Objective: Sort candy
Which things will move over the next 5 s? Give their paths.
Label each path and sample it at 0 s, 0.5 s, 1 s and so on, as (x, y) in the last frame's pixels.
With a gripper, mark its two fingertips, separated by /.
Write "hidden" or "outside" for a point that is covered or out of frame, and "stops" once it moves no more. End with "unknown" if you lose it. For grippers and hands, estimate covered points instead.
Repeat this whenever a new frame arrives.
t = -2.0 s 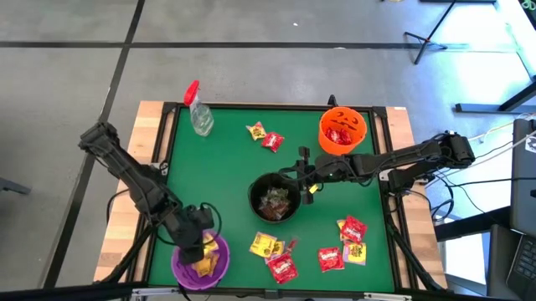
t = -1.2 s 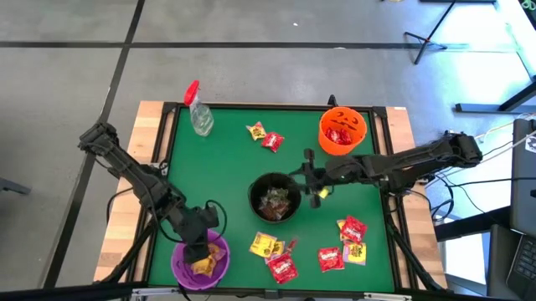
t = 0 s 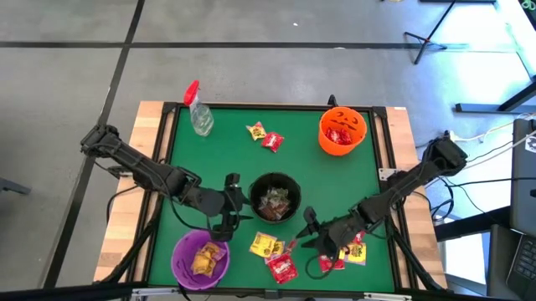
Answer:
small clear-wrapped red candy: (292, 244) (292, 244) (292, 245) (292, 247) (291, 242) (281, 216) (269, 202) stops
robot's right gripper: (300, 246)/(296, 238) (295, 257)/(286, 245) (293, 252)/(286, 239) (293, 249)/(292, 247) (293, 244)/(292, 241) (282, 217)/(281, 213) (274, 198)/(274, 190) (290, 252)/(286, 244) (286, 280)/(277, 265) (288, 275)/(279, 261) (286, 267)/(281, 258)

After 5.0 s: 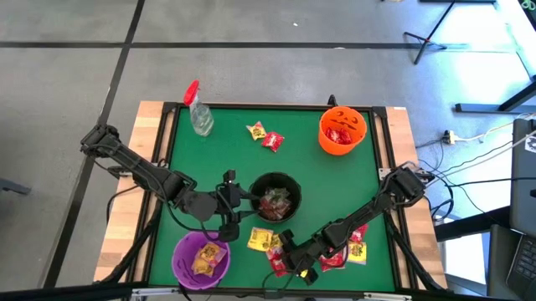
red candy packet: (278, 258) (283, 257) (284, 255) (290, 250) (301, 244) (315, 214) (328, 164) (342, 121) (343, 120) (341, 127) (340, 134)
robot's right gripper: (286, 268)/(280, 258) (290, 263)/(286, 255) (291, 259)/(289, 255) (296, 251)/(294, 248) (304, 247)/(303, 245) (319, 222)/(318, 219) (325, 171)/(325, 167) (340, 123)/(341, 121) (342, 120)/(345, 117) (334, 123)/(338, 118) (332, 160)/(332, 155)

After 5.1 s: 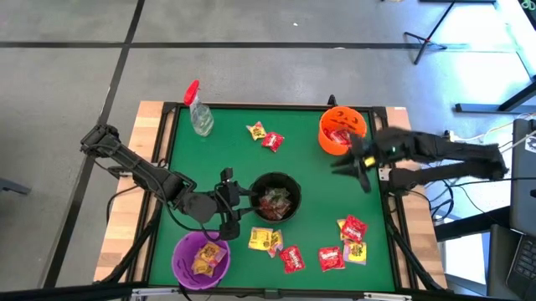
yellow and pink candy packet: (275, 243) (275, 243) (275, 243) (275, 243) (275, 242) (276, 242) (276, 239) (276, 231) (275, 227) stops
robot's left gripper: (257, 196)/(258, 207) (257, 196)/(258, 207) (257, 195)/(258, 207) (257, 195)/(258, 207) (257, 196)/(258, 207) (257, 196)/(258, 207) (257, 196)/(258, 208) (259, 205)/(258, 217) (272, 220)/(269, 233) (268, 213)/(266, 225) (267, 220)/(266, 224)
robot's right gripper: (332, 173)/(331, 167) (319, 233)/(316, 226) (297, 260)/(293, 253) (281, 260)/(275, 247) (278, 247)/(274, 235) (280, 247)/(279, 241) (283, 252)/(282, 250) (284, 243)/(283, 241) (278, 226)/(278, 224) stops

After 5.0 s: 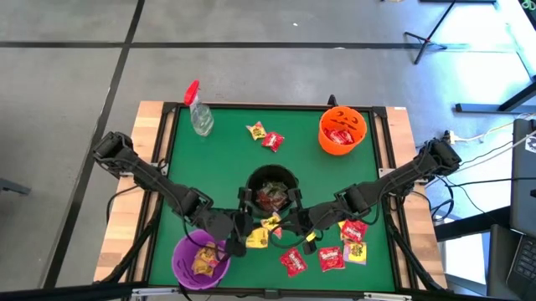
yellow and pink candy packet: (272, 224) (272, 224) (245, 234) (221, 242) (210, 248) (211, 252) (212, 252) (212, 252) (212, 253) (210, 262) (206, 269)
yellow and pink candy packet: (213, 253) (213, 253) (213, 253) (213, 253) (213, 253) (213, 253) (213, 253) (213, 253) (213, 254) (211, 263) (207, 271)
purple bucket: (201, 260) (201, 260) (201, 260) (201, 260) (201, 260) (201, 260) (201, 260) (201, 260) (202, 262) (206, 268) (205, 271)
robot's left gripper: (267, 220)/(266, 224) (265, 226)/(265, 226) (249, 227)/(249, 227) (205, 241)/(205, 241) (199, 251)/(199, 251) (201, 246)/(200, 254) (219, 234)/(217, 243) (236, 223)/(234, 235) (254, 233)/(251, 244) (253, 235)/(251, 245) (249, 229)/(247, 239)
robot's right gripper: (276, 227)/(276, 224) (276, 226)/(275, 222) (279, 230)/(277, 217) (281, 230)/(278, 216) (281, 230)/(278, 216) (281, 230)/(278, 216) (279, 230)/(276, 217) (285, 236)/(281, 222) (292, 238)/(289, 224) stops

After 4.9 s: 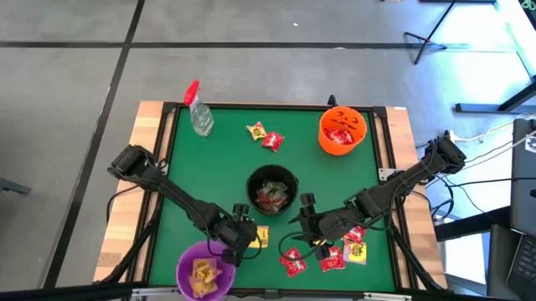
small clear-wrapped red candy: (265, 198) (265, 198) (265, 198) (265, 198) (267, 198) (272, 201) stops
yellow and pink candy packet: (205, 270) (208, 267) (212, 263) stops
yellow and pink candy packet: (207, 272) (210, 268) (213, 264) stops
black bucket: (272, 189) (272, 189) (272, 189) (272, 189) (275, 189) (280, 192) (281, 196) stops
robot's left gripper: (251, 231)/(249, 241) (246, 220)/(245, 231) (250, 215)/(249, 226) (256, 212)/(255, 225) (227, 203)/(229, 216) stops
robot's right gripper: (292, 237)/(289, 223) (292, 237)/(289, 223) (291, 237)/(288, 223) (274, 247)/(271, 233) (260, 242)/(258, 229) (261, 246)/(258, 234) (255, 256)/(248, 246) (257, 250)/(250, 240) (260, 246)/(253, 236) (257, 240)/(256, 238) (256, 243)/(255, 242)

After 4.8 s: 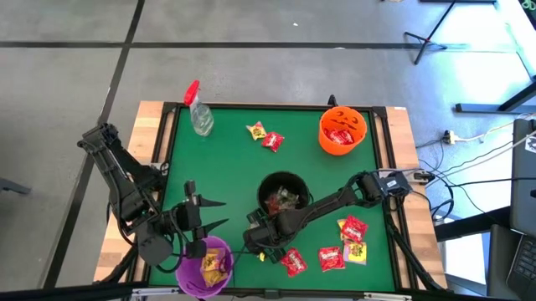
yellow candy packet: (258, 233) (252, 241) (225, 263) (209, 273) (214, 265) stops
robot's right gripper: (259, 240)/(258, 239) (252, 245)/(252, 245) (231, 266)/(230, 266) (210, 275)/(210, 275) (218, 273)/(214, 264) (276, 260)/(271, 252) (307, 273)/(303, 265) (313, 261)/(310, 253) (345, 234)/(346, 227) (352, 230)/(354, 218) (350, 230)/(353, 218)

